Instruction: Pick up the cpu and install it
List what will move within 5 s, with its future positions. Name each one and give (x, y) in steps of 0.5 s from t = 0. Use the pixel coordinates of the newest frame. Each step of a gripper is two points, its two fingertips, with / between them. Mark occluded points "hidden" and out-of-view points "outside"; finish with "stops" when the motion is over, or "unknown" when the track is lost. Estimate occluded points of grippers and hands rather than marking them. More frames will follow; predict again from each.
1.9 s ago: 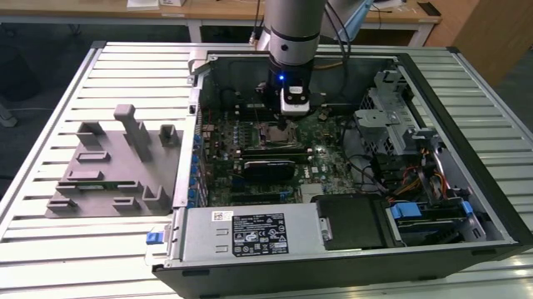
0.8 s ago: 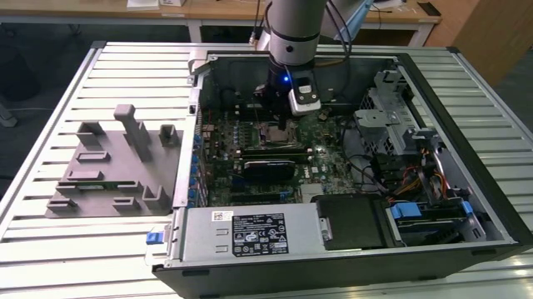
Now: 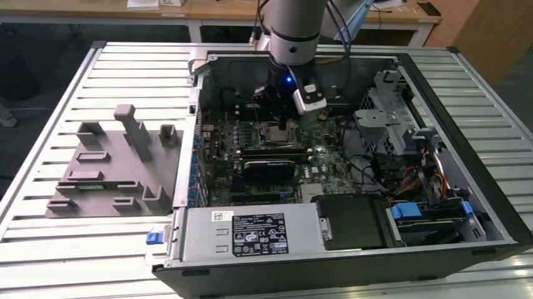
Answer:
gripper: (282, 130)/(281, 130) (281, 130)/(281, 130) (281, 130)/(281, 130) (281, 130)/(281, 130) (281, 130)/(281, 130) (281, 130)/(281, 130) (281, 131)/(281, 131) (281, 131)/(280, 131) (276, 132)/(276, 132) (272, 133)/(271, 133) (268, 134)/(267, 134)

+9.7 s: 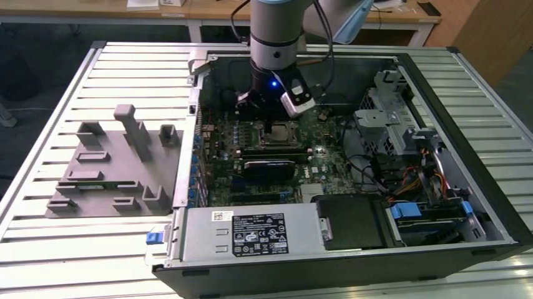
gripper: (267, 133)/(267, 133) (267, 131)/(267, 131) (267, 131)/(267, 131) (270, 131)/(270, 131) (275, 131)/(275, 131) (278, 131)/(278, 131) (279, 128)/(278, 128) stops

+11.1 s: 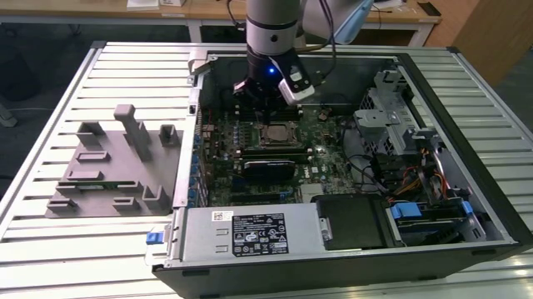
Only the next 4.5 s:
gripper: (265, 125)/(265, 125) (262, 125)/(262, 125) (261, 125)/(260, 125) (260, 125)/(259, 125) (259, 125)/(258, 125) (257, 125)/(257, 125) (256, 125)/(256, 125) stops

